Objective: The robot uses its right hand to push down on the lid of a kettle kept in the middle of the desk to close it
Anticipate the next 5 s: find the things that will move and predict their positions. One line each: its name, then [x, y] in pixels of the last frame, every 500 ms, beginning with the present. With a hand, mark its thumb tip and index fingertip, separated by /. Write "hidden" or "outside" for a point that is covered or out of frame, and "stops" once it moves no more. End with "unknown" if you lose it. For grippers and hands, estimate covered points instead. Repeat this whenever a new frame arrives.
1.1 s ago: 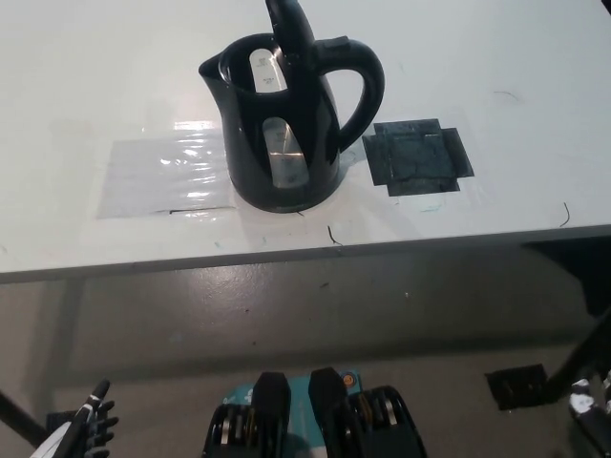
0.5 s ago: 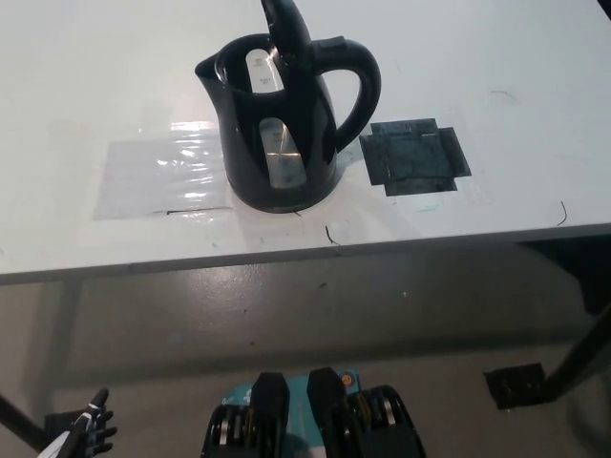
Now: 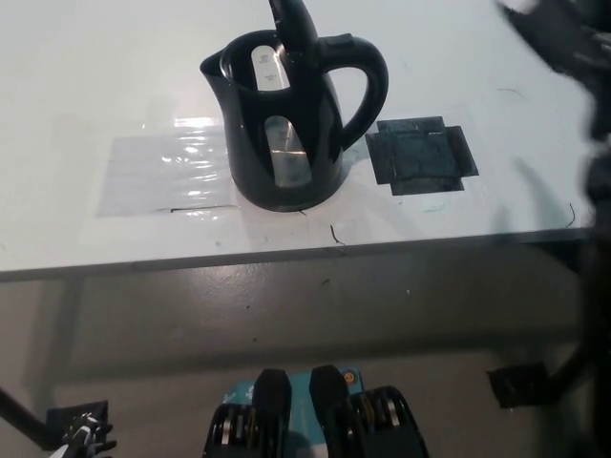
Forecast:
black kettle lid: [290, 24] [290, 24] [290, 24] [290, 24] [278, 32] [248, 52] [263, 57] stops
left robot hand: [88, 417]/[112, 427] [120, 411]/[129, 436] [132, 423]/[139, 449] [143, 434]/[149, 456] [164, 433]/[168, 453] [191, 416]/[193, 443] [196, 401]/[200, 426] [194, 403]/[197, 429] [192, 411]/[195, 438] [179, 419]/[183, 447] [159, 415]/[164, 442]
right robot hand: outside [394, 0]/[420, 0] [335, 19]/[363, 0] outside outside [200, 25]/[235, 0] [170, 47]/[192, 0] [200, 57]/[222, 1] [297, 40]/[333, 0] [433, 123]/[474, 82] [534, 352]/[562, 286]

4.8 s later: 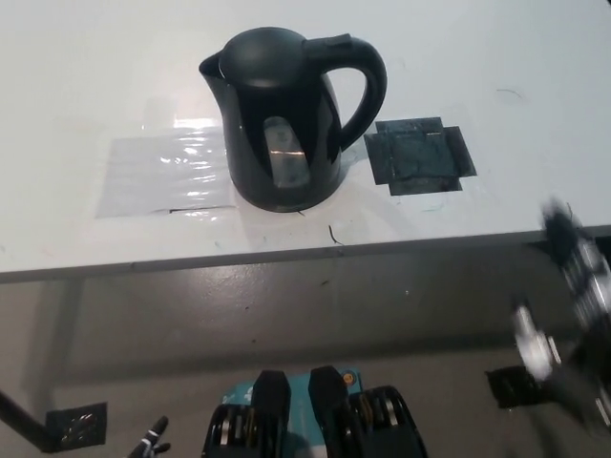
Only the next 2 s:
left robot hand: [165, 418]/[170, 446] [149, 410]/[156, 437] [147, 364]/[154, 390] [137, 355]/[145, 379] [136, 357]/[144, 382]
right robot hand: [518, 302]/[553, 206] [558, 427]/[575, 406] [577, 400]/[605, 380] [593, 381]/[609, 363] [596, 387]/[609, 371]

